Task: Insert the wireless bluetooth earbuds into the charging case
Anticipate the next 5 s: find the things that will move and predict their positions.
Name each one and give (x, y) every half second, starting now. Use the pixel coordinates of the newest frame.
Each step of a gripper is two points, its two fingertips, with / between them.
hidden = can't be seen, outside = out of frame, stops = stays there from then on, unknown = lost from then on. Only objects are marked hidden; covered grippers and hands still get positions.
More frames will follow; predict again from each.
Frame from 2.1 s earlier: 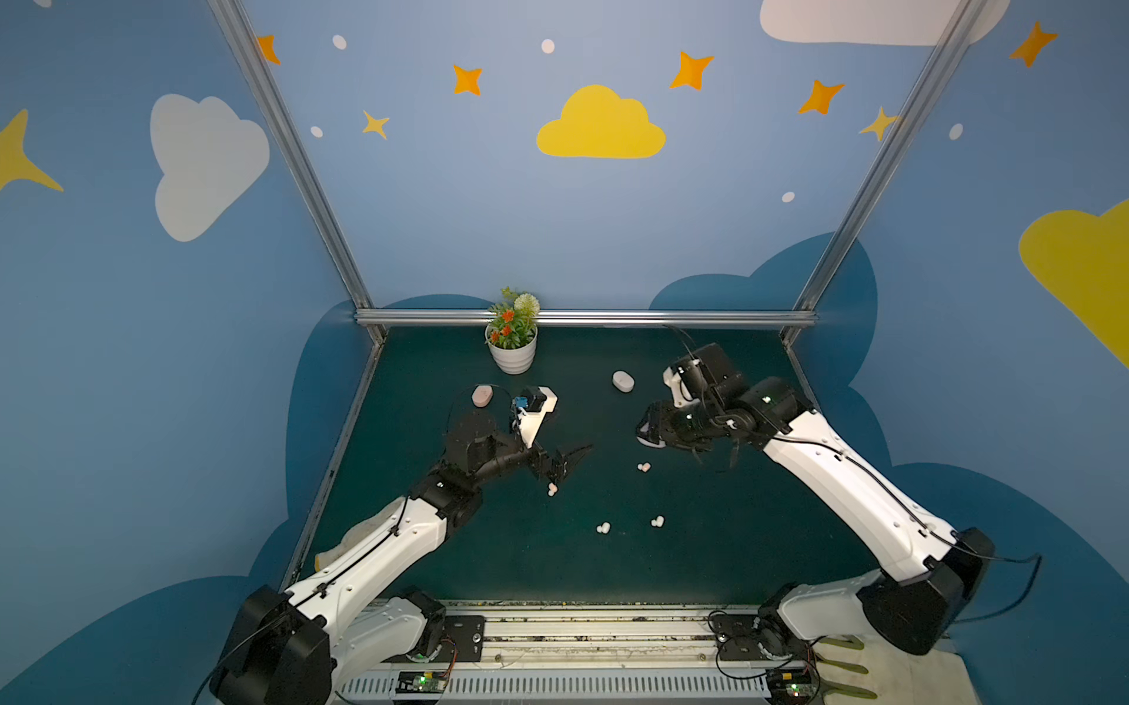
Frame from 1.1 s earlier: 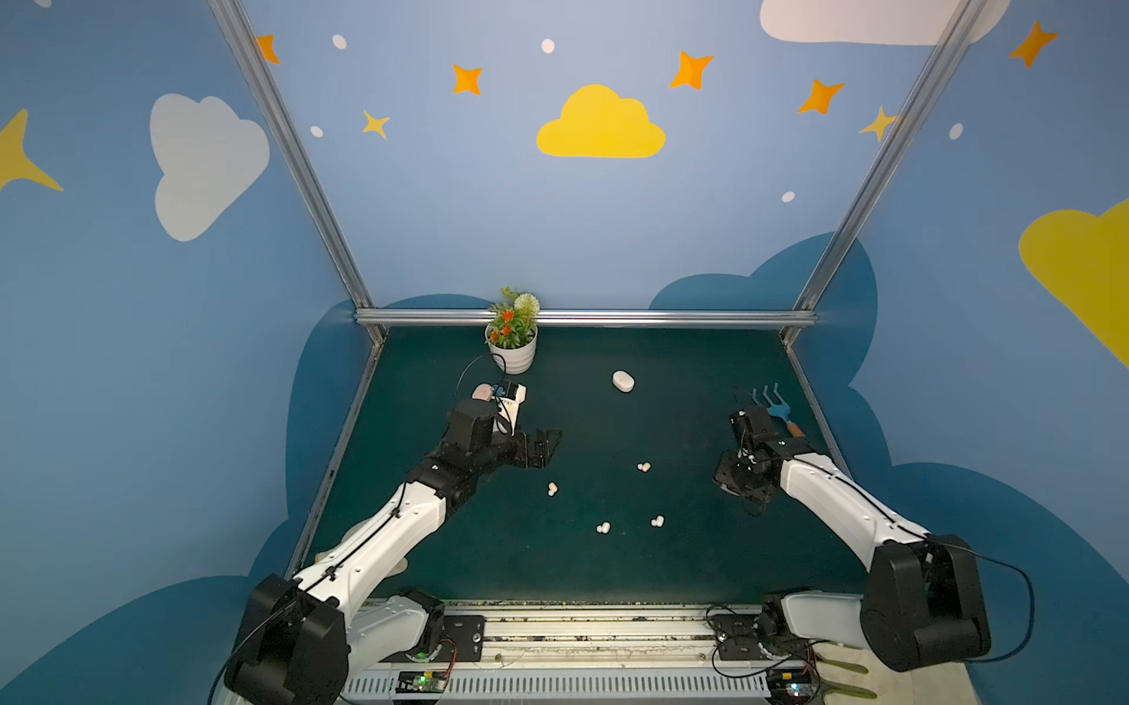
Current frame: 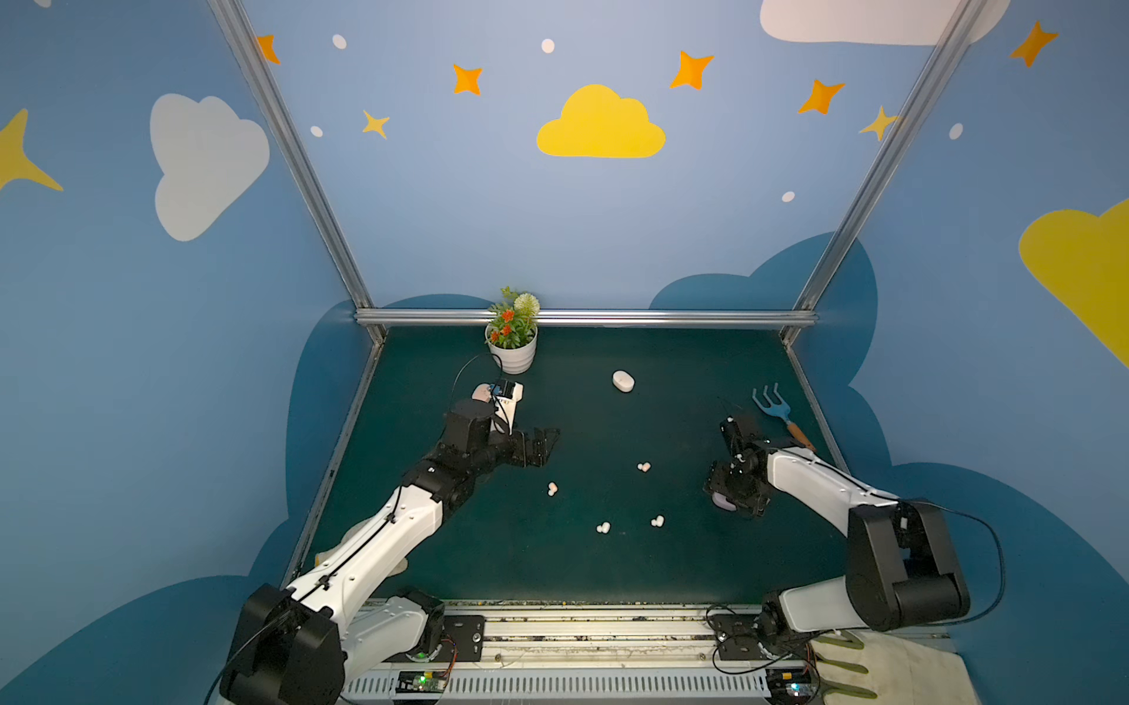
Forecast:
right gripper: (713, 486)/(736, 509) (675, 428)/(685, 449) (640, 380)/(642, 401) (618, 369)/(618, 391) (618, 370)/(620, 391) (622, 368)/(623, 390) (621, 367)/(627, 388) (611, 370)/(631, 384) (609, 373)/(630, 384) (610, 375)/(630, 384) (613, 387)/(629, 397)

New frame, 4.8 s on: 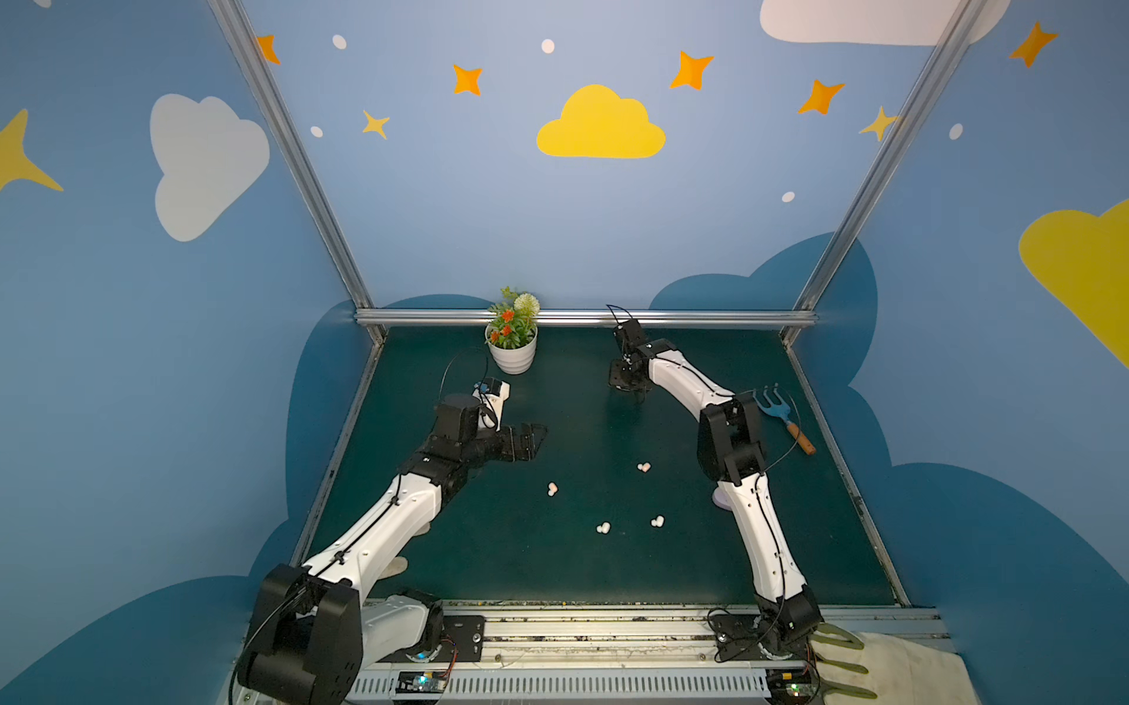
white charging case: (623, 379) (623, 410) (624, 441) (621, 457) (615, 462) (614, 462) (614, 464) (614, 466) (614, 469) stops
left gripper: (547, 425)/(540, 441) (573, 445)/(568, 460) (598, 464)/(597, 479) (619, 474)/(620, 491) (621, 465)/(622, 486) (621, 461)/(620, 482) (621, 460)/(619, 479) (622, 463)/(621, 483) (623, 467)/(623, 486) (627, 478)/(630, 495) (626, 477)/(629, 494)
right gripper: (612, 375)/(632, 384) (615, 404)/(626, 416) (618, 433)/(621, 447) (616, 449)/(616, 464) (610, 455)/(610, 469) (609, 455)/(609, 469) (609, 455)/(609, 471) (621, 455)/(621, 472) (633, 456)/(635, 472) (638, 474)/(640, 489) (626, 479)/(630, 491)

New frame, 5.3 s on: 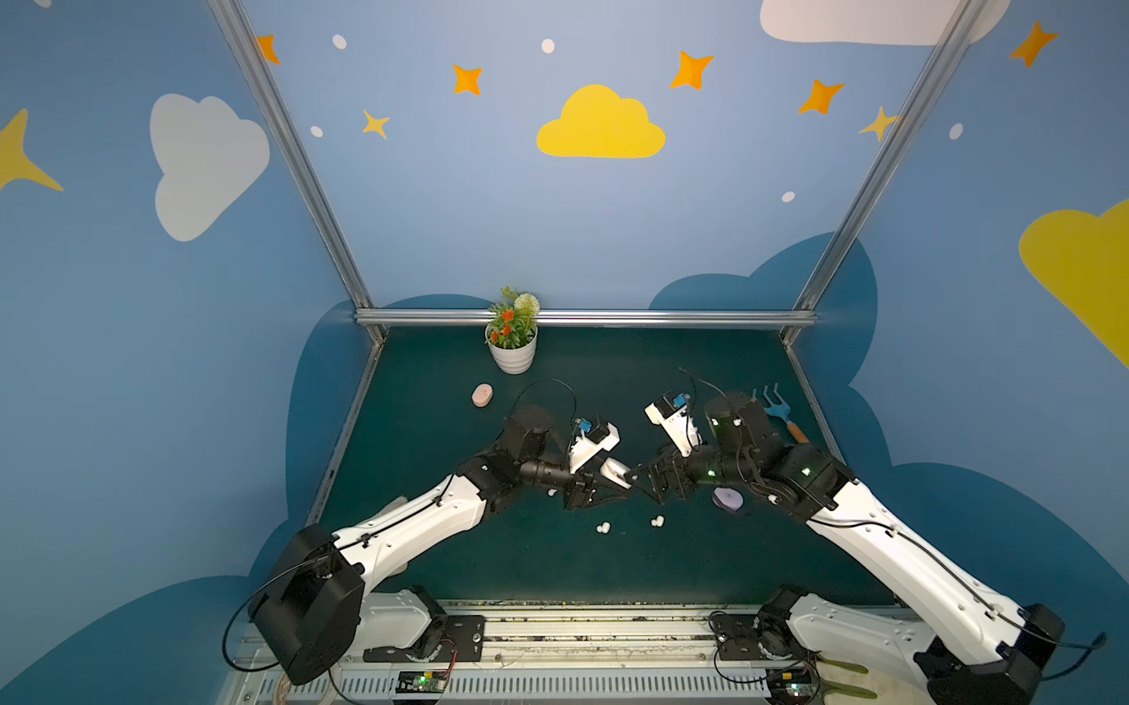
white charging case: (616, 472) (615, 469) (614, 466) (603, 463) (596, 460) stops
left gripper: (624, 476)/(628, 492) (623, 477)/(626, 493) (621, 478)/(623, 493) (612, 474)/(613, 489) (606, 470)/(608, 488) stops
right gripper: (624, 472)/(628, 485) (631, 467)/(634, 478) (638, 461)/(640, 471) (643, 494)/(646, 507) (638, 509)/(648, 524) (632, 506)/(649, 522) (622, 501)/(645, 519) (624, 498)/(644, 511) (635, 496)/(649, 509) (635, 505)/(649, 516) (635, 509)/(647, 516)

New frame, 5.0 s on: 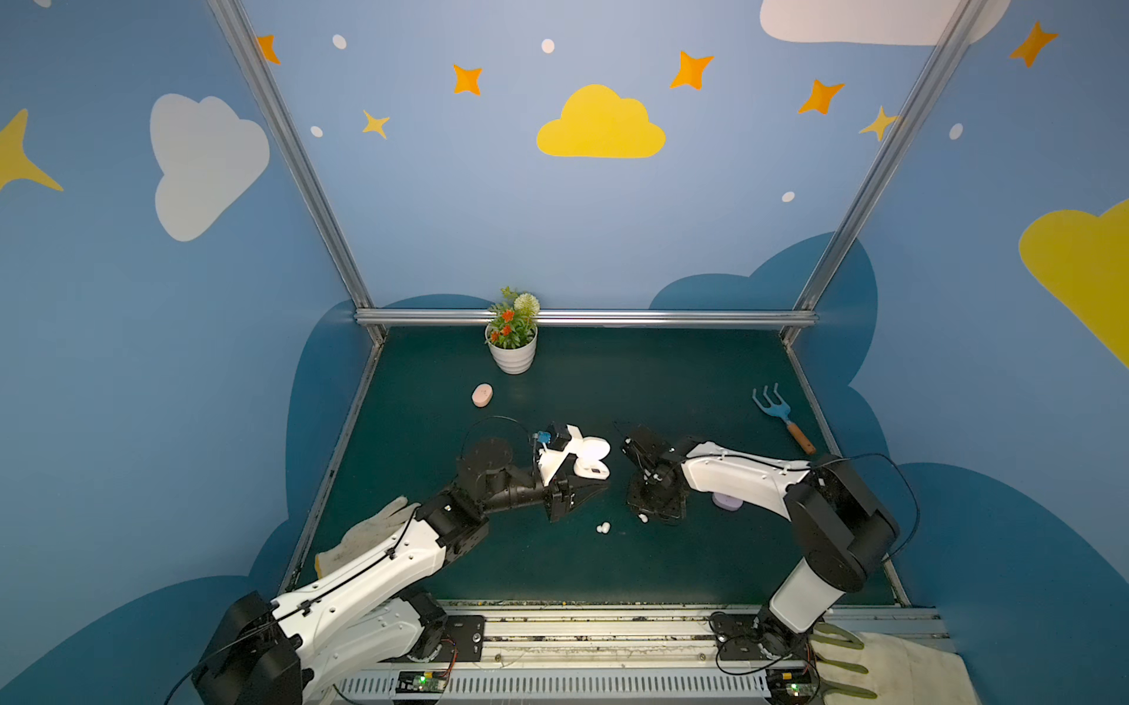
white charging case: (591, 458) (591, 458) (593, 458) (601, 455) (616, 453) stops
white earbud: (644, 515) (645, 512) hidden (644, 464) (639, 465) (633, 464) stops
left gripper: (603, 469)/(605, 485) (603, 469)/(605, 485) (605, 469)/(607, 485) (612, 467)/(614, 483) (626, 466)/(626, 482) stops
right gripper: (635, 509)/(647, 516) (637, 509)/(648, 514) (637, 492)/(644, 497) (641, 467)/(644, 472) (638, 460)/(640, 465) (631, 458)/(632, 464) stops

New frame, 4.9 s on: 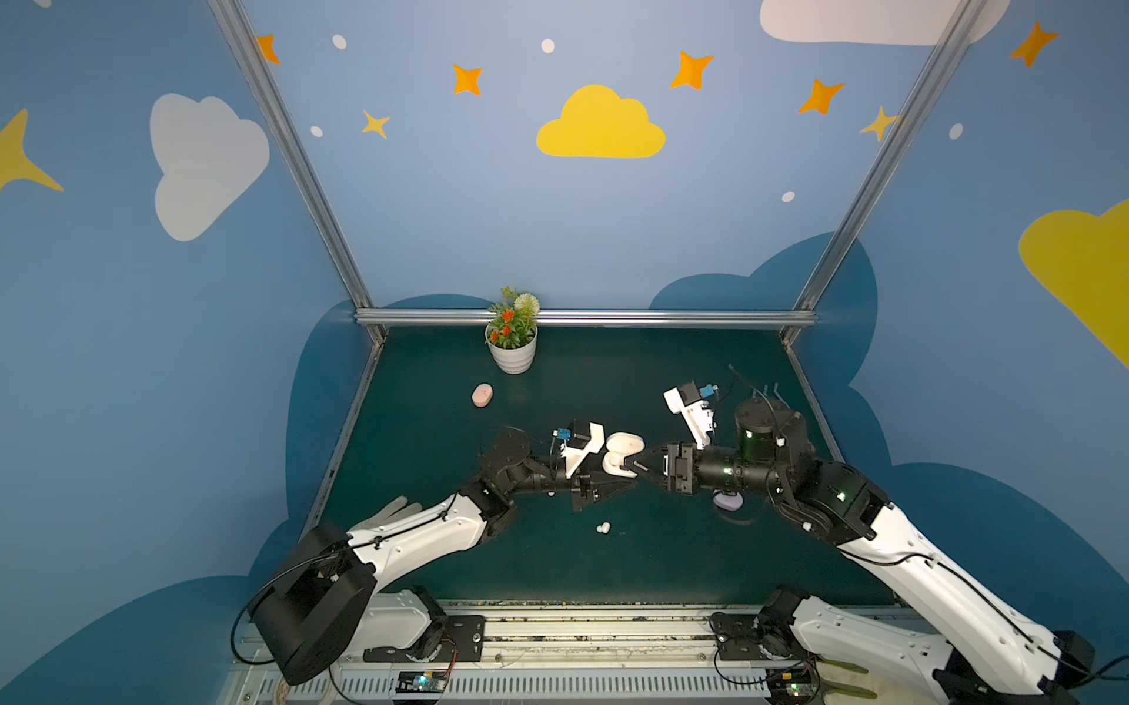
white charging case: (623, 453) (622, 452) (619, 450) (580, 430) (546, 424) (539, 429) stops
white earbud: (628, 465) (627, 465) (624, 464) (588, 443) (555, 435) (549, 441) stops
left gripper: (632, 467)/(633, 483) (630, 466)/(632, 482) (627, 463)/(628, 479) (590, 444)/(592, 459) (558, 437)/(562, 450) stops
right gripper: (624, 458)/(632, 469) (624, 458)/(631, 468) (625, 457)/(630, 466) (616, 481)/(620, 490) (602, 509)/(610, 520) (594, 517)/(606, 530) (587, 517)/(604, 529) (582, 514)/(601, 528) (578, 510)/(597, 526) stops

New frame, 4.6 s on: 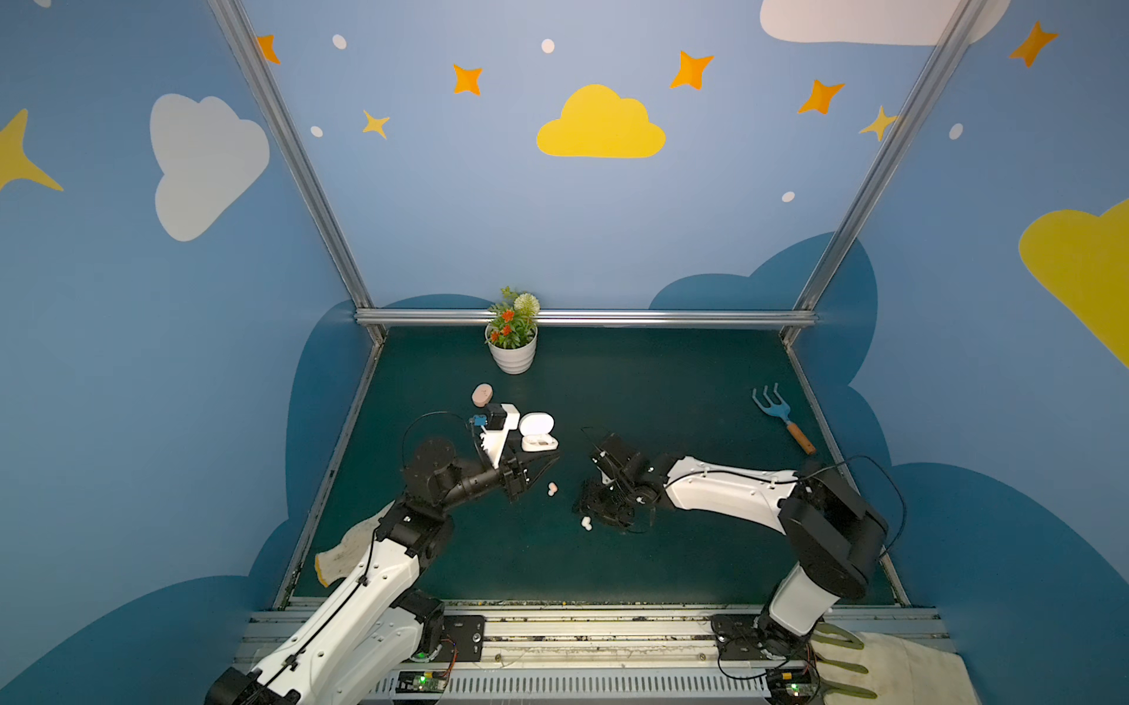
white charging case: (538, 430) (538, 430) (533, 430) (527, 430) (526, 428) (527, 430) (537, 436) (569, 447) (595, 445) (605, 440) (605, 439)
white earbud: (549, 442) (549, 442) (543, 441) (538, 439) (536, 439) (538, 440) (547, 447) (578, 460) (602, 458) hidden hidden
white earbud: (587, 522) (587, 522) (587, 522) (587, 522) (586, 523) (591, 518) (607, 487) (614, 447) (611, 436) (597, 439) (594, 440)
left gripper: (552, 442)/(558, 455) (552, 442)/(558, 455) (547, 441)/(554, 454) (541, 439)/(548, 453) (540, 439)/(547, 451) (541, 440)/(548, 453) (549, 447)/(556, 461) (581, 458)/(584, 472) (605, 456)/(607, 472) (614, 453)/(616, 468) (613, 451)/(615, 467)
right gripper: (573, 508)/(593, 520) (573, 511)/(593, 520) (577, 516)/(594, 522) (577, 517)/(592, 522) (578, 519)/(591, 522) (586, 514)/(594, 516) (604, 483)/(611, 487) (611, 441)/(614, 448) (611, 431)/(612, 438) (597, 435)/(599, 442) (594, 436)/(596, 443)

